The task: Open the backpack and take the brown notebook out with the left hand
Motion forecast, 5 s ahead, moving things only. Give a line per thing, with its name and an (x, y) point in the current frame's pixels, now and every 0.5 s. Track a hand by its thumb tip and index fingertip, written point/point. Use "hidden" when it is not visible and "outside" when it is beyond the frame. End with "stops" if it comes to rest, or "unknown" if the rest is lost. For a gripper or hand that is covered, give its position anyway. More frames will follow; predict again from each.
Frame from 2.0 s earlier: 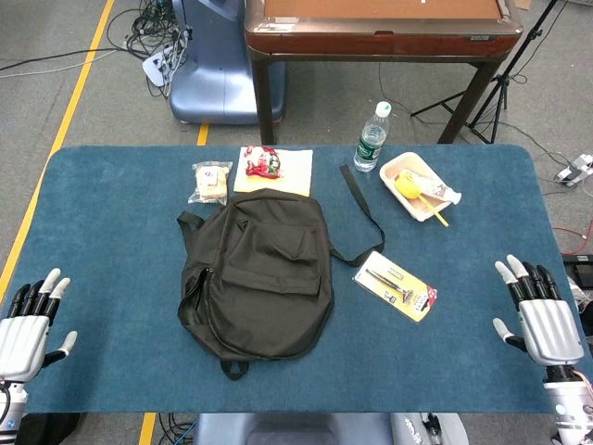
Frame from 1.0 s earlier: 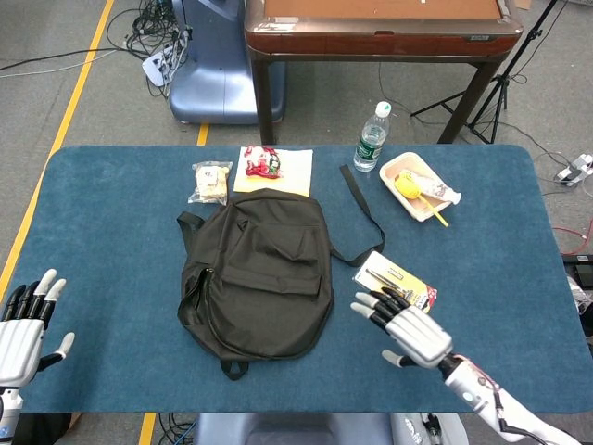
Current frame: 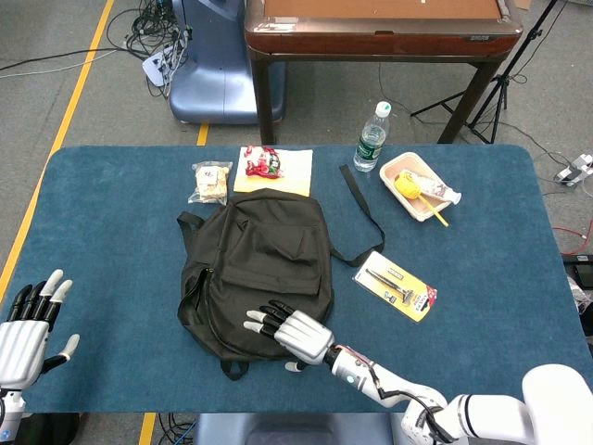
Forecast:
left robot hand: (76, 337)/(60, 272) (79, 337)/(63, 272) (80, 337)/(65, 272) (81, 338)/(66, 273) (82, 338)/(67, 273) (78, 338)/(62, 273) (90, 325)/(82, 260) (151, 318)/(157, 292) (214, 325)/(225, 309) (232, 310)/(246, 289) (235, 311)/(265, 285)
right robot hand: (286, 366)/(245, 324) (271, 363)/(231, 322) (276, 353)/(240, 307) (286, 345)/(251, 301) (298, 341)/(264, 298) (288, 329)/(266, 314) (286, 306)/(270, 281) (299, 270)/(286, 246) (302, 250)/(291, 227) (306, 243)/(295, 220) (310, 242)/(299, 220)

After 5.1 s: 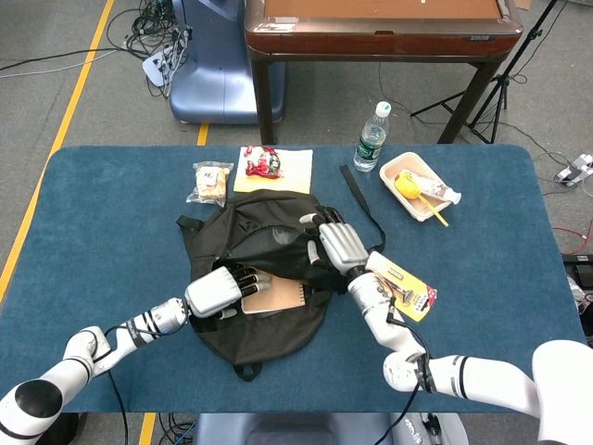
brown spiral notebook: (271, 277) (271, 277) (271, 276) (273, 274) (275, 272) (274, 273) (271, 280) (254, 288) (203, 282) (190, 255) (210, 237)
left robot hand: (235, 312)/(269, 286) (241, 313)/(275, 287) (245, 310)/(276, 284) (249, 307)/(274, 283) (252, 303)/(268, 284) (257, 301)/(268, 289) (257, 295)/(264, 290) (236, 286)/(244, 281) (187, 270)/(194, 254) (179, 240)/(187, 224) (201, 222)/(208, 206)
right robot hand: (310, 242)/(300, 220) (312, 242)/(302, 220) (314, 241)/(304, 219) (316, 240)/(307, 219) (318, 239)/(308, 219) (322, 235)/(313, 214) (326, 237)/(316, 217) (322, 252)/(311, 230) (316, 295)/(296, 261) (334, 314)/(309, 254) (360, 308)/(339, 245)

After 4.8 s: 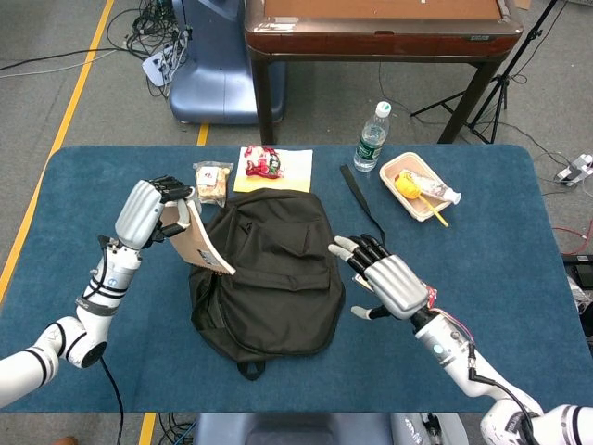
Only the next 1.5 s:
brown spiral notebook: (194, 239) (233, 234) (274, 244) (274, 244)
left robot hand: (185, 222)/(193, 205) (225, 223)/(232, 207) (233, 239)/(243, 192) (182, 240)/(183, 190)
right robot hand: (353, 310)/(330, 248) (370, 305)/(353, 240) (376, 303)/(361, 238) (391, 299)/(379, 234)

